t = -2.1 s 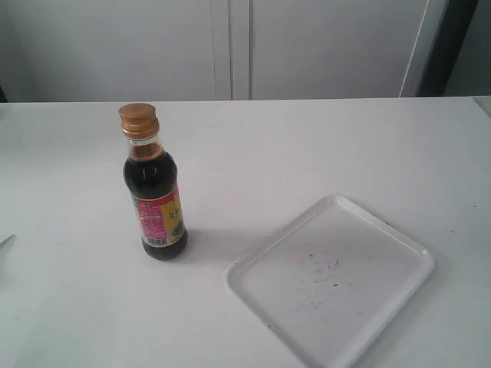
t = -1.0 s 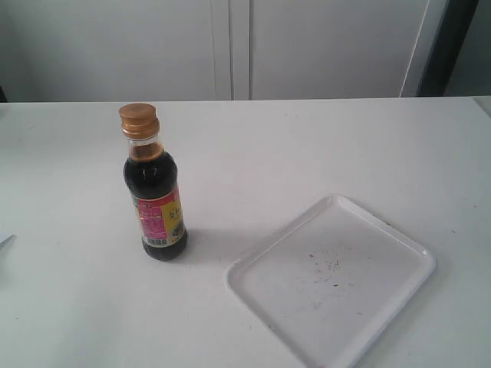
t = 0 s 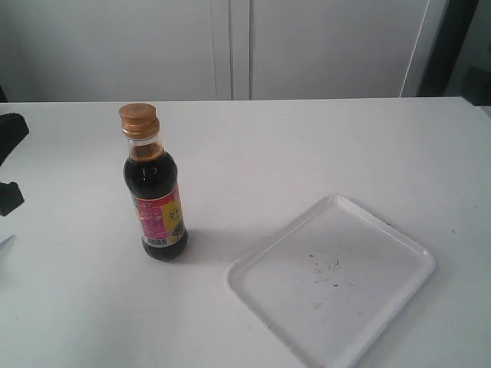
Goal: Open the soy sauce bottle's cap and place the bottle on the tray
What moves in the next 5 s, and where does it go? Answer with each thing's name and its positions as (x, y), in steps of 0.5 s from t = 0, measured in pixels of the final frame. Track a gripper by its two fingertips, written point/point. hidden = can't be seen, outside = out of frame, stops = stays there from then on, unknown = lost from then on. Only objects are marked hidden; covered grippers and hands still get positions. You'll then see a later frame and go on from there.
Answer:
robot's left gripper: (30, 105)/(33, 106) (70, 121)/(100, 142) (93, 143)/(132, 177) (118, 134)/(155, 163) (138, 125)/(172, 145) (164, 134)/(198, 154) (170, 158)/(203, 181) (183, 157)/(211, 178) stops
robot's right gripper: (489, 41)/(489, 41) (393, 94)/(393, 94) (345, 134)/(345, 134) (340, 142)/(340, 141) (336, 146)/(336, 146) (330, 166)/(330, 166) (328, 171)/(328, 171) (316, 170)/(316, 170) (320, 169)/(320, 169) (254, 165)/(254, 165) (178, 135)/(178, 135)

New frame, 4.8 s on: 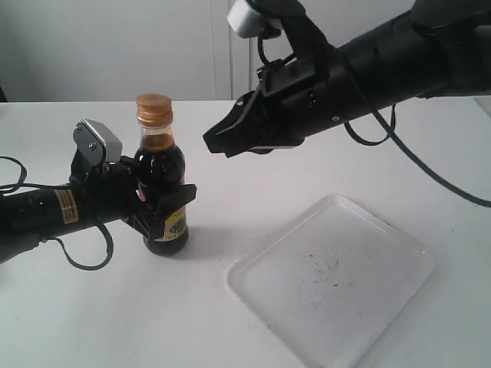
robot's right gripper: (206, 144)/(206, 144) (140, 110)/(141, 109) (127, 112)/(127, 112) (134, 132)/(134, 132) (126, 127)/(126, 127) (131, 120)/(131, 120) (137, 119)/(137, 119) (140, 98)/(140, 98) (138, 100)/(138, 100) (159, 72)/(159, 72) (218, 54)/(218, 54)

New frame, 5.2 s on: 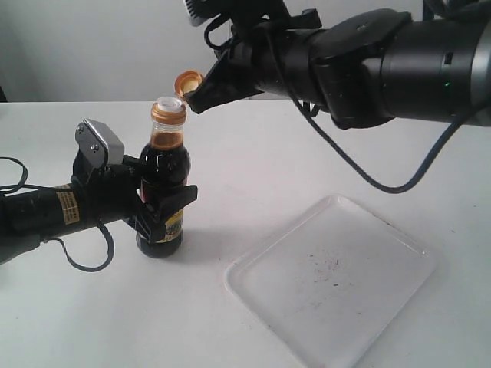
soy sauce bottle with orange flip cap: (165, 180) (165, 180) (164, 160) (163, 140) (232, 147) (283, 150) (329, 169) (342, 181) (349, 188) (352, 191) (352, 192)
robot's left gripper: (185, 159)/(209, 180) (186, 159)/(210, 180) (184, 158)/(208, 181) (187, 120)/(215, 145) (243, 116)/(281, 141) (298, 118)/(342, 144) (346, 141)/(392, 167) (364, 159)/(408, 184) (367, 162)/(411, 185) (364, 146)/(431, 182) (365, 124)/(436, 157)
robot's right gripper: (220, 57)/(220, 57) (256, 105)/(256, 105) (365, 140)/(365, 140) (442, 108)/(442, 108) (447, 115)/(448, 115) (464, 132)/(464, 132) (462, 133)/(462, 133) (458, 131)/(458, 131) (458, 129)/(458, 129) (458, 129)/(458, 129) (460, 136)/(461, 136)

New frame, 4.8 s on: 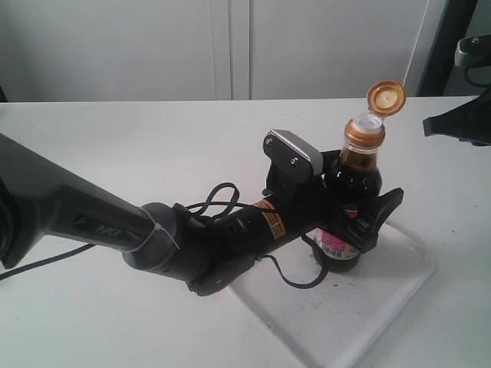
robot's left gripper: (362, 143)/(429, 176) (369, 101)/(443, 133) (387, 46)/(471, 80) (407, 18)/outside outside/(398, 0) (257, 39)/(261, 41) (139, 56)/(142, 58) (2, 81)/(6, 82) outside outside outside
robot's right gripper: (458, 136)/(458, 136) (463, 133)/(463, 133) (463, 133)/(463, 133) (463, 130)/(463, 130) (466, 131)/(466, 131) (489, 127)/(489, 127) outside outside outside outside outside

